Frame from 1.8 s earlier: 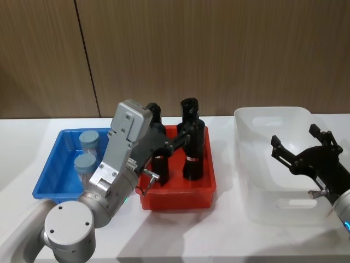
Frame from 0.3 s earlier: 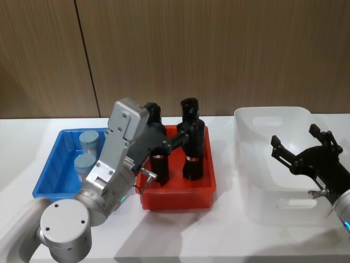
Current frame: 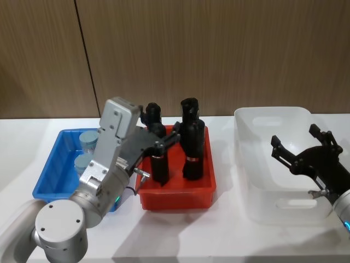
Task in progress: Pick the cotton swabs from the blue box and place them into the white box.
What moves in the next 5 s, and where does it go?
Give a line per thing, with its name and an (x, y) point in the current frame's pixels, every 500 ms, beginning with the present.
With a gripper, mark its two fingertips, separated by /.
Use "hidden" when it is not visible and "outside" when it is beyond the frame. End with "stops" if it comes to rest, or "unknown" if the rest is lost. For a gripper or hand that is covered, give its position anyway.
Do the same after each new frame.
robot's left gripper: (139, 110)/(174, 125) (114, 119)/(150, 130) (88, 136)/(124, 143) (67, 150)/(103, 155) (51, 159)/(87, 162) (54, 164)/(88, 167) (65, 165)/(97, 169) (67, 162)/(99, 166) (67, 161)/(98, 165) (69, 162)/(99, 165) (73, 160)/(100, 163)

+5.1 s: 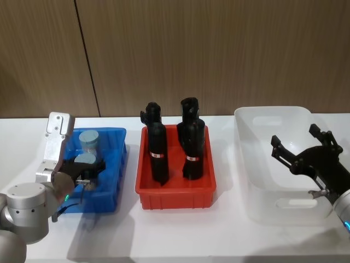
cotton swab jar with blue lid: (87, 172) (90, 162) (92, 153) (96, 145) (104, 148) (123, 153) (146, 152) (165, 149) (175, 148) (179, 150) (184, 152)
robot's left gripper: (74, 161)/(99, 163) (76, 162)/(96, 163) (78, 148)/(98, 150) (84, 132)/(105, 134) (92, 135)/(114, 138) (111, 141)/(134, 147) (137, 137)/(157, 145) (157, 131)/(174, 141) (176, 130)/(188, 142) (183, 132)/(192, 145) (184, 133)/(192, 147)

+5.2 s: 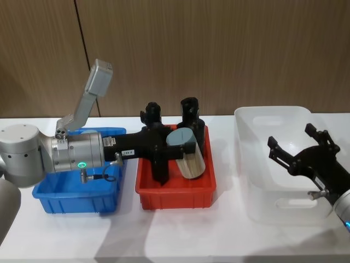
robot's right gripper: (271, 141)/(307, 128) (260, 147)/(292, 131) (245, 159)/(270, 139) (224, 176)/(244, 153) (212, 176)/(231, 153) (202, 171)/(221, 149) (191, 171)/(210, 149) (184, 171)/(203, 149) (180, 171)/(198, 149) (177, 170)/(192, 151) (176, 168)/(188, 153)

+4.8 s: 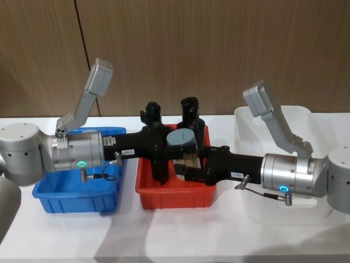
cotton swab jar with blue lid: (184, 155) (181, 155) (183, 156) (199, 154) (227, 146) (249, 144) (255, 158) (260, 172) stops
robot's right gripper: (177, 168)/(189, 153) (174, 168)/(186, 153) (177, 168)/(189, 154) (193, 167)/(205, 153) (219, 161)/(231, 148) (249, 148)/(263, 137) (269, 149)/(283, 138) (268, 156)/(290, 140) (267, 157)/(290, 140) (266, 156)/(289, 140) (262, 156)/(287, 139)

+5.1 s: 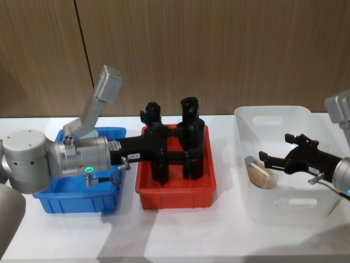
robot's left gripper: (181, 132)/(196, 152) (178, 130)/(198, 152) (174, 127)/(198, 149) (169, 122)/(195, 143) (162, 116)/(192, 136) (152, 109)/(186, 128) (150, 108)/(184, 125) stops
robot's right gripper: (262, 155)/(286, 138) (260, 150)/(290, 134) (268, 143)/(303, 130) (275, 140)/(312, 129) (275, 140)/(312, 129) (275, 140)/(311, 129) (275, 140)/(312, 129) (275, 140)/(312, 129) (270, 138)/(306, 125) (258, 135)/(289, 119) (242, 137)/(268, 120)

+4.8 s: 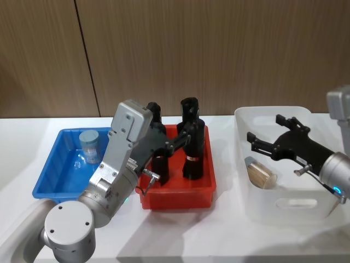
robot's right gripper: (249, 136)/(277, 119) (232, 142)/(255, 123) (216, 148)/(236, 127) (205, 149)/(223, 128) (200, 146)/(218, 126) (197, 145)/(214, 126) (195, 144)/(212, 125) (192, 144)/(210, 125) (190, 144)/(207, 126) (188, 144)/(205, 125) (186, 143)/(203, 124)

